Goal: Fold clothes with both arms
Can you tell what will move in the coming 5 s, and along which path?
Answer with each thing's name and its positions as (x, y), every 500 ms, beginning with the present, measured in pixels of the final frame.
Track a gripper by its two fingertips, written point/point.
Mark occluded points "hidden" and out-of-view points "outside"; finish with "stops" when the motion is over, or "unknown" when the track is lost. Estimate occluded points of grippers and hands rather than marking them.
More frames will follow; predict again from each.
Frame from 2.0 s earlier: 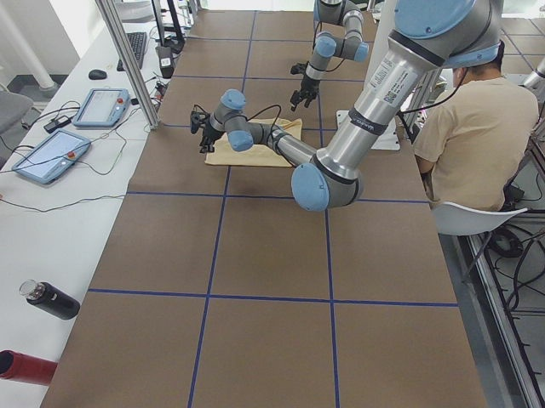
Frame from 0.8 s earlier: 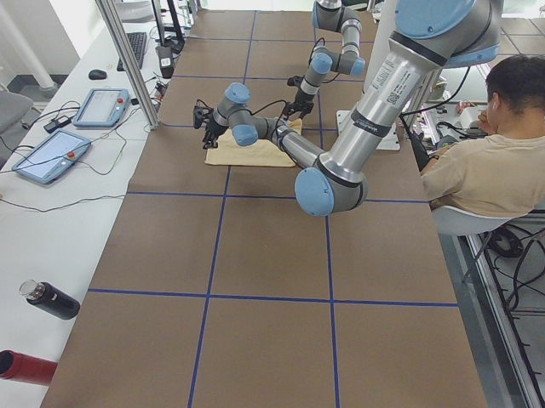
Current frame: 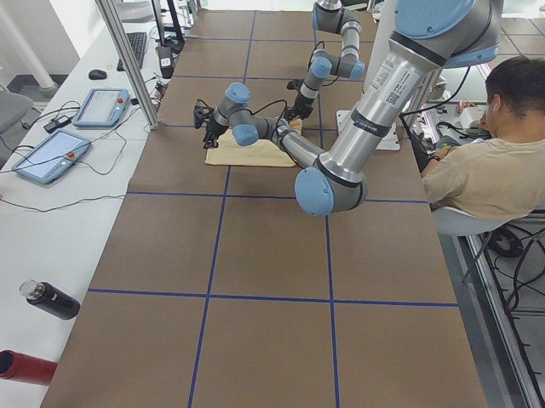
pale yellow shirt: (254, 143) (255, 142) (258, 141) (260, 140) (260, 140) (260, 140) (258, 140) (254, 139) (251, 138) (245, 138) (240, 138)
robot's left gripper: (205, 149)/(205, 142) (206, 145)/(206, 139) (240, 144)/(239, 137) (291, 151)/(287, 145) (306, 161)/(301, 155) (306, 162)/(302, 156) (304, 157)/(304, 157) (307, 143)/(307, 143) (271, 130)/(271, 130) (235, 142)/(235, 142) (224, 151)/(224, 151)
robot's right gripper: (285, 126)/(298, 124) (293, 125)/(294, 125) (297, 121)/(298, 120) (299, 119)/(300, 119) (300, 120)/(301, 119) (300, 120)/(301, 119) (300, 119)/(301, 119) (301, 111)/(301, 111) (269, 99)/(270, 99) (236, 110)/(237, 110) (227, 118)/(228, 117)

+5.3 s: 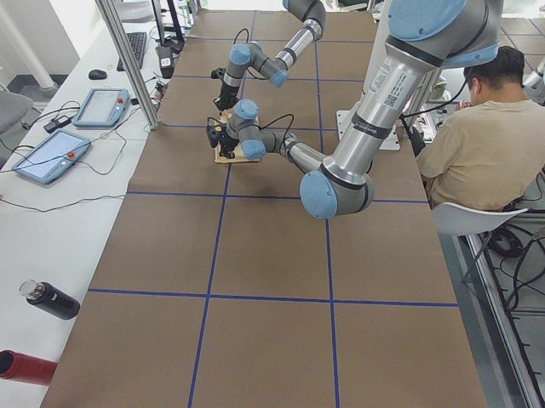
robot's left gripper: (221, 155)/(221, 155) (214, 159)/(213, 155) (205, 156)/(205, 150) (193, 167)/(194, 160) (183, 201)/(187, 194) (177, 242)/(184, 233) (171, 252)/(189, 227) (185, 247)/(203, 223) (202, 252)/(219, 227) (207, 257)/(223, 232) (205, 258)/(218, 232)
robot's right gripper: (222, 116)/(223, 116) (208, 111)/(215, 109) (196, 98)/(211, 94) (202, 73)/(211, 66) (207, 40)/(210, 32) (219, 15)/(221, 8) (222, 10)/(222, 3) (229, 10)/(230, 3) (241, 14)/(241, 6) (250, 14)/(250, 6) (252, 9)/(253, 2)

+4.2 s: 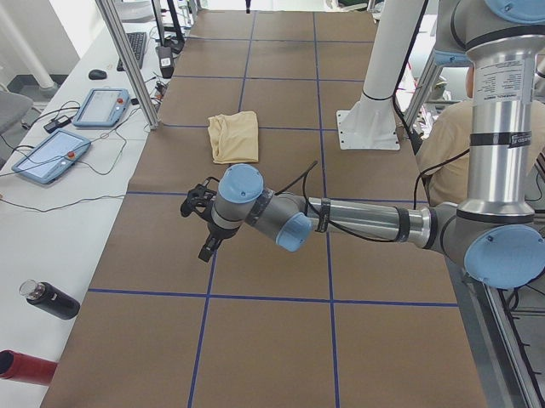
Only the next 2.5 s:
robot's left gripper: (206, 256)/(223, 231) (206, 260)/(221, 234) (204, 254)/(218, 228) (203, 244)/(218, 219) stops

